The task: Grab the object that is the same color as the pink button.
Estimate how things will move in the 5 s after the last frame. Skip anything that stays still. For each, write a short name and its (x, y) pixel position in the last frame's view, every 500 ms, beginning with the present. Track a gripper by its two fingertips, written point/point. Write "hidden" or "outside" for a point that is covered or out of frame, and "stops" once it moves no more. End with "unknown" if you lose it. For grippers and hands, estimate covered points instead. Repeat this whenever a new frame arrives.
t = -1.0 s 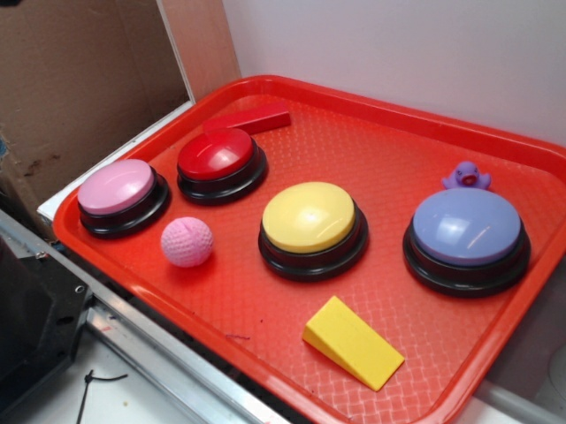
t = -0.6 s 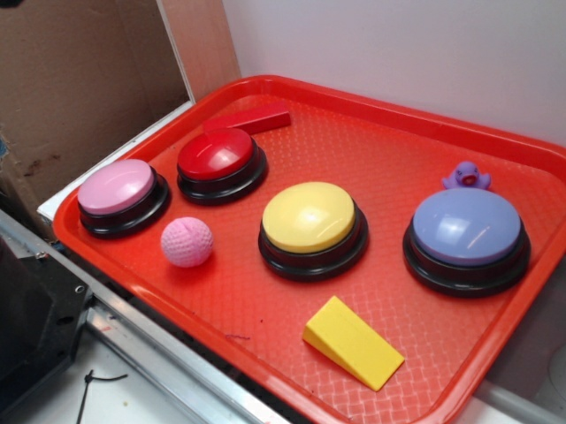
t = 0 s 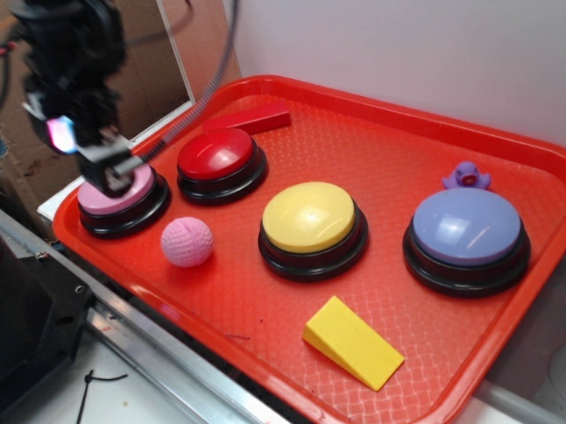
pink dimpled ball: (187, 242) (187, 242) (187, 242) (191, 251) (190, 258) (183, 260) (100, 180) (17, 83) (27, 71) (30, 74) (33, 87)
black robot gripper: (65, 148)/(115, 190) (106, 170)/(153, 216) (148, 193)/(192, 241) (162, 220)/(205, 265) (167, 243)/(206, 283) (163, 250)/(197, 283) (84, 172)/(114, 195) (1, 74)/(29, 87) (5, 68)/(40, 83) (7, 69)/(47, 88) (9, 79)/(54, 100)

